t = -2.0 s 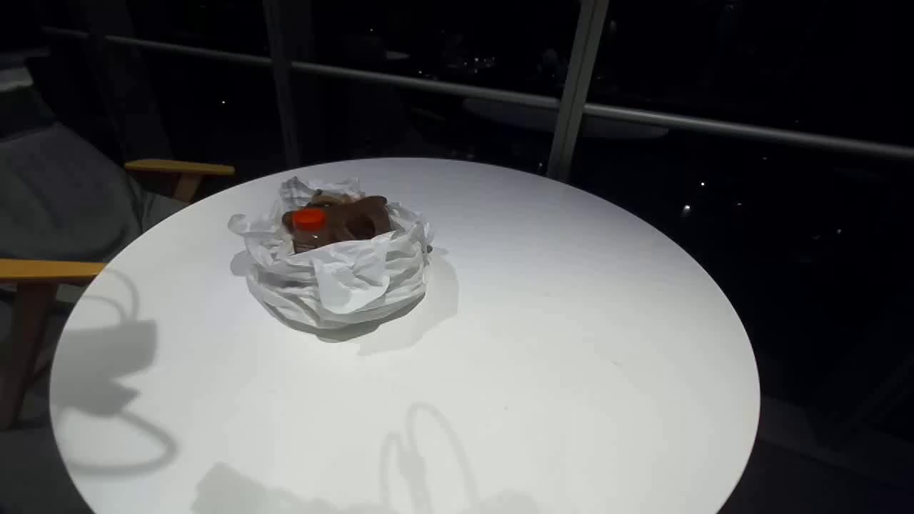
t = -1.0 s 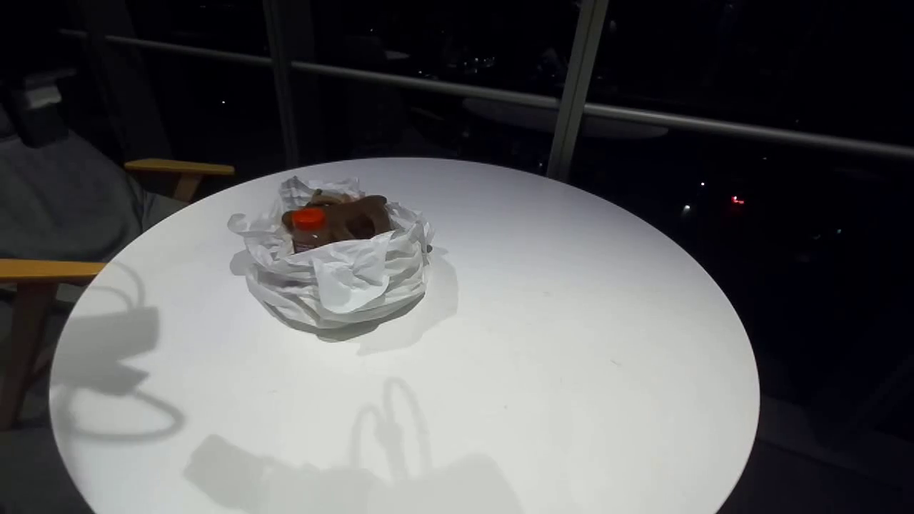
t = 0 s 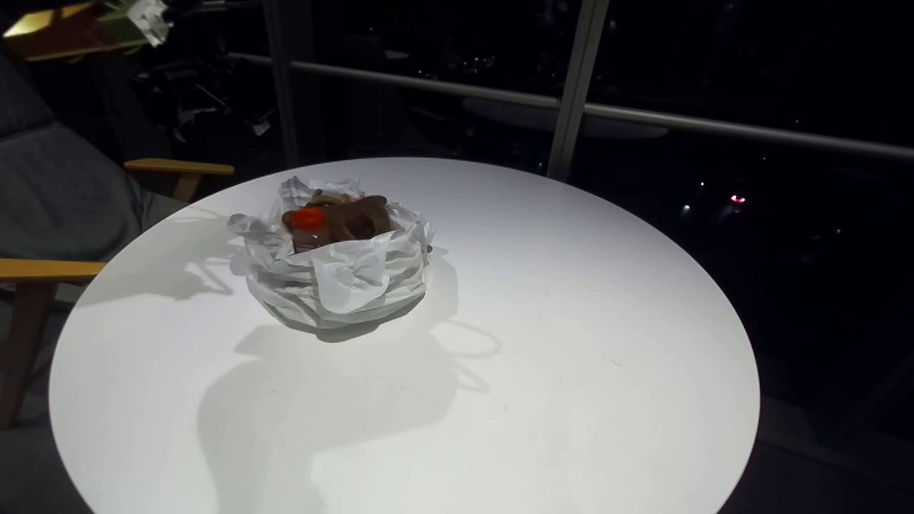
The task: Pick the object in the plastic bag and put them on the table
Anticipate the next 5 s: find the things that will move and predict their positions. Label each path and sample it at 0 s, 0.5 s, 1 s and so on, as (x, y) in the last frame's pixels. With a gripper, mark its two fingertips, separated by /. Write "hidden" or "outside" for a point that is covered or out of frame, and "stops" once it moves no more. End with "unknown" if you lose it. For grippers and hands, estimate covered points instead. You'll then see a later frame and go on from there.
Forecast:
spice jar with red cap: (313, 247) (313, 247) (313, 247) (313, 247) (313, 247) (313, 247) (304, 241) (275, 197) (278, 157) (344, 175) (381, 234)
gripper: (265, 150)/(208, 155) (305, 198)/(256, 201) (317, 178)/(265, 182) (336, 193)/(280, 195) (336, 218)/(278, 217) (334, 228)/(290, 227) (321, 230)/(293, 229) (275, 180)/(245, 179) (264, 102)/(232, 100) (345, 133)/(313, 132) (415, 225)/(382, 216)

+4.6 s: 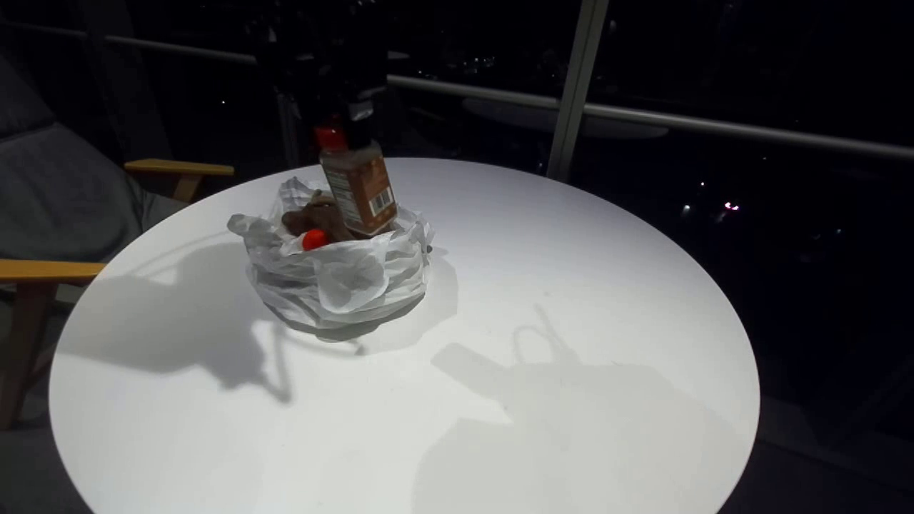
spice jar with red cap: (357, 178) (387, 248) (417, 317) (423, 328) (428, 336) stops
gripper: (363, 149)/(331, 147) (422, 248)/(389, 237) (430, 305)/(400, 291) (437, 314)/(408, 299) (464, 309)/(404, 279) (375, 191)/(308, 180) (317, 151)/(252, 155) (357, 198)/(295, 200) (392, 215)/(329, 214) (414, 238)/(351, 236) (389, 220)/(328, 222)

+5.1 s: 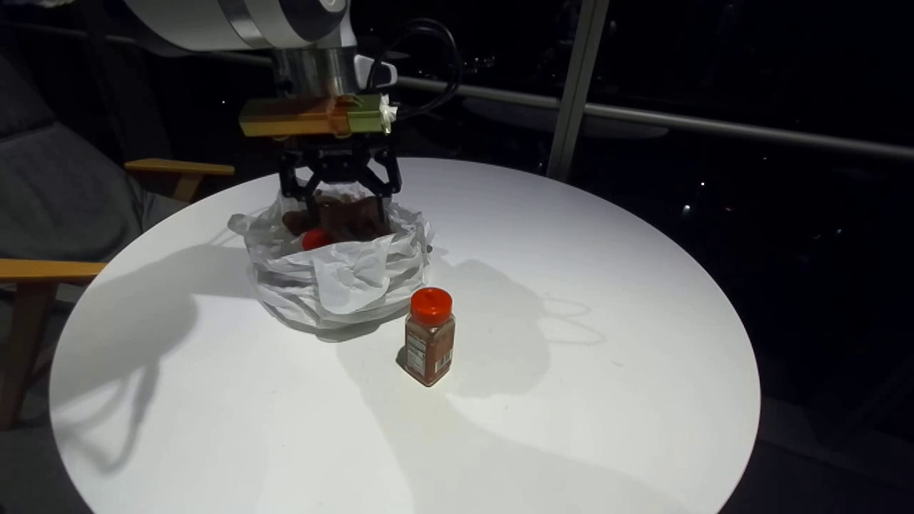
white pill bottle with blue label: hidden hidden hidden hidden hidden hidden (327, 226) (302, 191) (284, 193) (305, 245) (326, 297)
gripper: (382, 220)/(321, 224) (405, 243)/(344, 248) (411, 257)/(361, 260) (395, 257)/(370, 259) (390, 256)/(364, 258) (374, 257)/(345, 260) (344, 204)/(314, 206) (309, 150)/(279, 152) (296, 166)/(266, 166) (327, 217)/(299, 215) (353, 275)/(327, 267)

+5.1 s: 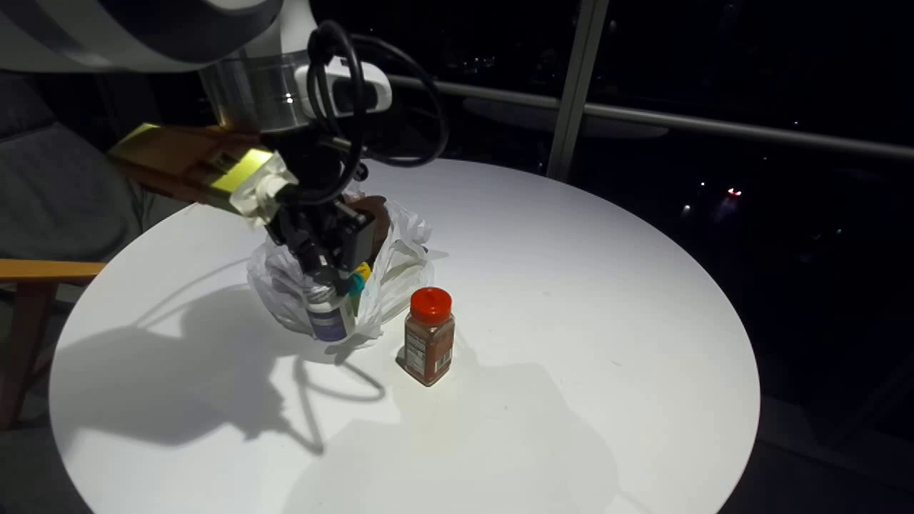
white pill bottle with blue label: (328, 304) (331, 327) (334, 349) (336, 364) stops
gripper: (346, 286)/(320, 277) (319, 348)/(294, 335) (354, 349)/(325, 332) (352, 384)/(290, 346) (359, 274)/(292, 250) (240, 164)/(180, 158) (281, 144)/(236, 138) (335, 174)/(302, 162) (351, 199)/(329, 180) (359, 220)/(345, 196) (357, 231)/(351, 216)

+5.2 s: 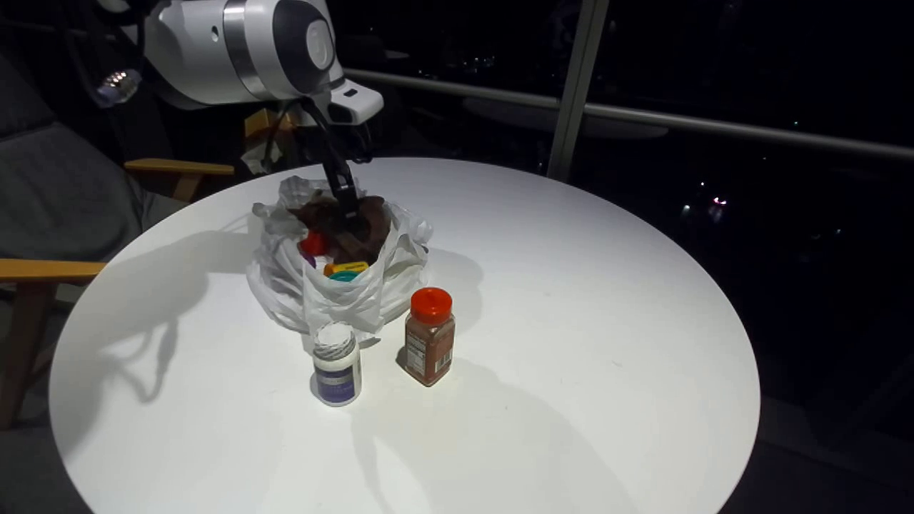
brown plush animal: (343, 228) (304, 217) (265, 206) (231, 209) (215, 271) (175, 299) (155, 297) (170, 298) (157, 307) (139, 310) (139, 310)
gripper: (354, 226)/(350, 217) (328, 198)/(327, 197) (281, 144)/(281, 144) (239, 201)/(239, 200) (232, 268)/(232, 267) (165, 291)/(165, 290) (116, 289)/(115, 288) (201, 275)/(201, 274) (170, 295)/(158, 284) (149, 211)/(120, 196) (209, 155)/(180, 140)

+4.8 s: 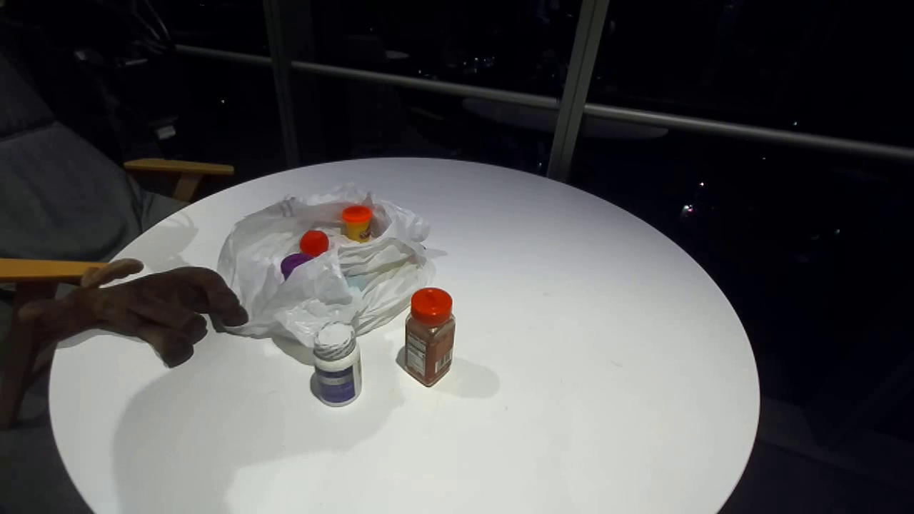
small purple tub: (300, 276) (300, 276) (300, 276) (300, 276) (300, 276) (327, 237) (358, 193) (389, 149) (444, 208) (474, 277) (477, 294)
gripper: (175, 155)/(145, 141) (264, 187)/(237, 171) (316, 245)/(290, 223) (312, 278)/(289, 252) (303, 280)/(291, 266) (294, 260)/(282, 247) (300, 148)/(285, 139) (394, 144)/(379, 134) (453, 204)/(439, 193) (480, 277)/(466, 263) (486, 303)/(470, 280)

